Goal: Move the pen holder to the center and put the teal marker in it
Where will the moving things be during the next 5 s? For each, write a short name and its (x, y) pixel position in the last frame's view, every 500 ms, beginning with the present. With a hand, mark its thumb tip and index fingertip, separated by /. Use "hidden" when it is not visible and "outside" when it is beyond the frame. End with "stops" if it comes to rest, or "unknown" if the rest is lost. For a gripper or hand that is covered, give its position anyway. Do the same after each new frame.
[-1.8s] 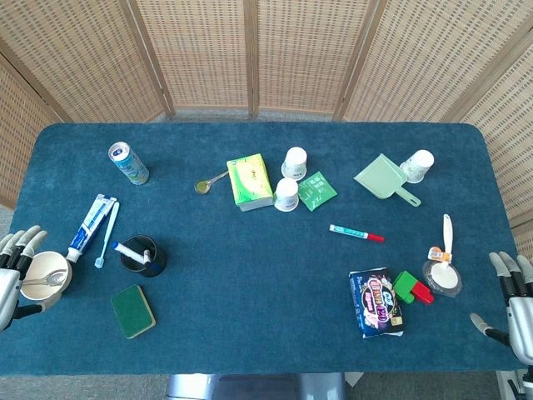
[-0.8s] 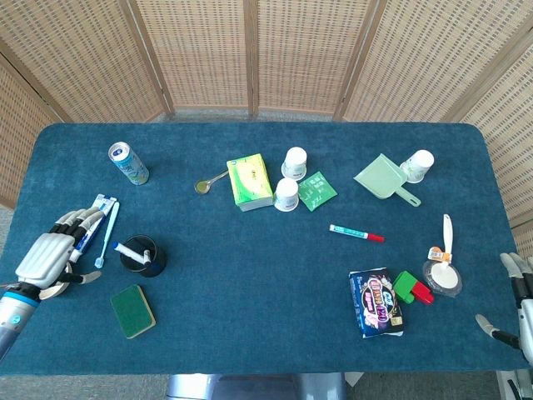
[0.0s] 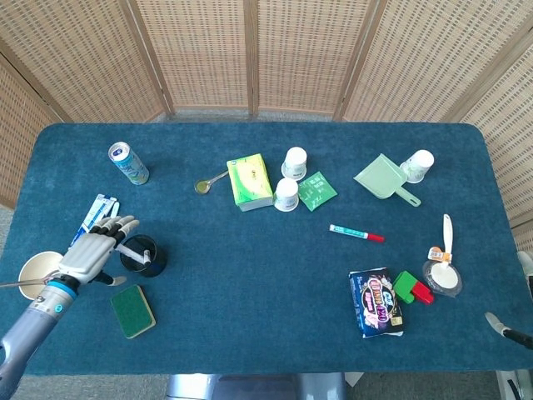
black pen holder: (143, 256) (143, 256) (161, 249) (187, 239) (238, 231) (258, 227) (257, 231) stops
white marker with blue cap: (132, 254) (132, 254) (149, 247) (176, 238) (228, 227) hidden hidden hidden (247, 227) stops
left robot hand: (126, 279)/(138, 222) (143, 277)/(158, 222) (164, 267)/(178, 215) (192, 255)/(205, 205) (244, 248)/(257, 198) (268, 243)/(281, 197) (267, 242)/(280, 193) (238, 234)/(251, 177) (181, 236)/(192, 174) (104, 265)/(105, 200) (72, 290)/(64, 223)
right robot hand: (487, 313)/(519, 252) (491, 312)/(525, 251) (490, 312)/(524, 251) (491, 311)/(525, 250) (500, 309)/(531, 249) (501, 311)/(531, 251) (501, 311)/(531, 251) (499, 312)/(531, 252) (494, 313)/(529, 252) (483, 313)/(509, 260) (451, 307)/(461, 270)

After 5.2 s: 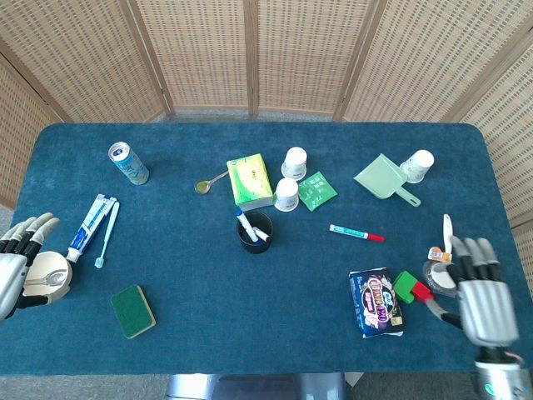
teal marker with red cap: (356, 233) (356, 233) (356, 233) (356, 233) (356, 233) (356, 233) (357, 233) (358, 234) (360, 232) (356, 226) (335, 223)
left robot hand: (68, 288)/(58, 220) (72, 292)/(66, 224) (74, 293)/(69, 225) (75, 294)/(71, 225) (76, 294)/(71, 225) (76, 292)/(71, 224) (77, 293)/(72, 225) (77, 294)/(73, 225) (78, 294)/(74, 226) (78, 295)/(74, 226) (74, 296)/(70, 227)
right robot hand: (428, 302)/(435, 268) (373, 270)/(376, 241) (349, 253)/(353, 229) (346, 244)/(350, 224) (350, 241)/(354, 223) (352, 241)/(356, 225) (355, 240)/(359, 227) (358, 238)/(362, 228) (360, 237)/(365, 227) (358, 231)/(362, 221) (337, 229)/(340, 218)

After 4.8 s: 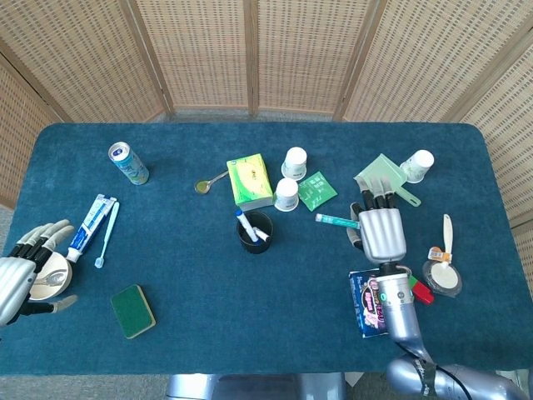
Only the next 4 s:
teal marker with red cap: (346, 223) (317, 223) (292, 228) (285, 225) (280, 227) hidden (255, 221) stops
left robot hand: (77, 297)/(73, 227) (70, 296)/(64, 226) (67, 296)/(61, 225) (67, 295)/(59, 224) (66, 294)/(58, 223) (65, 293)/(56, 223) (64, 292)/(55, 223) (65, 293)/(55, 224) (63, 302)/(51, 233)
right robot hand: (349, 228)/(353, 218) (319, 229)/(320, 218) (294, 233)/(293, 221) (291, 230)/(288, 219) (287, 231)/(282, 221) (277, 231)/(271, 222) (280, 229)/(279, 207) (325, 222)/(318, 182) (404, 241)/(403, 189)

